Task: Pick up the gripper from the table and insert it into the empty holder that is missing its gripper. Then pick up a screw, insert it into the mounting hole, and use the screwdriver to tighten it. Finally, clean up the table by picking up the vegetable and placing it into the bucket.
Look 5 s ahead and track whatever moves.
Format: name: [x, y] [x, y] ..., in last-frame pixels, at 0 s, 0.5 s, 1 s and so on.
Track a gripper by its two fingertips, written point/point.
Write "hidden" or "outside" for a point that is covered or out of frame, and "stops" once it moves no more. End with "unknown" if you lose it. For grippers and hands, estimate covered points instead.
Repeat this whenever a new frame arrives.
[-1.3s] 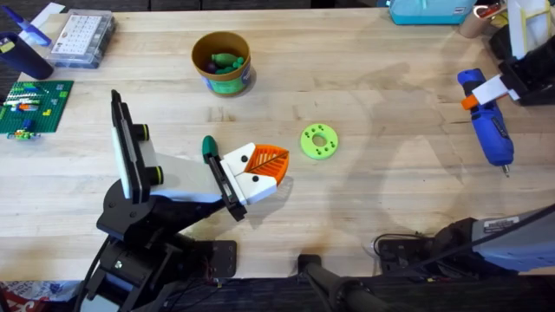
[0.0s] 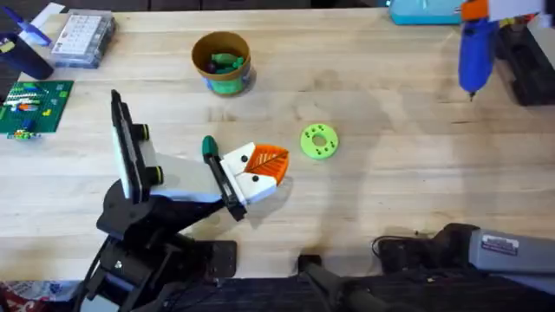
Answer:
blue electric screwdriver: [479, 31] [520, 19] [499, 14] [448, 7] [400, 1] [364, 1] [327, 9] [297, 32] [271, 56] [255, 60] [243, 57]
robot's right gripper: [470, 5]/[471, 3] outside outside outside outside outside outside outside [258, 29]/[258, 27] [234, 48]/[233, 46] [222, 38]/[222, 36]

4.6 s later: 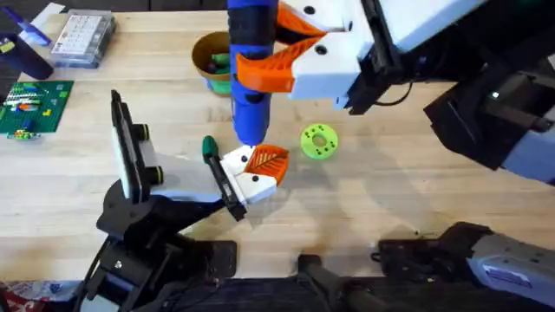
blue electric screwdriver: [252, 61] [240, 55] [239, 62] [235, 69] [234, 71] [233, 74] [236, 70] [250, 47] [283, 40] [344, 64] [386, 88]
robot's right gripper: [233, 46]/[233, 43] [221, 37]/[221, 35] [221, 46]/[221, 43] [217, 63]/[217, 60] [217, 64]/[217, 61] [217, 65]/[217, 63] [215, 68]/[215, 66] outside outside [343, 46]/[343, 44] [381, 78]/[382, 77]

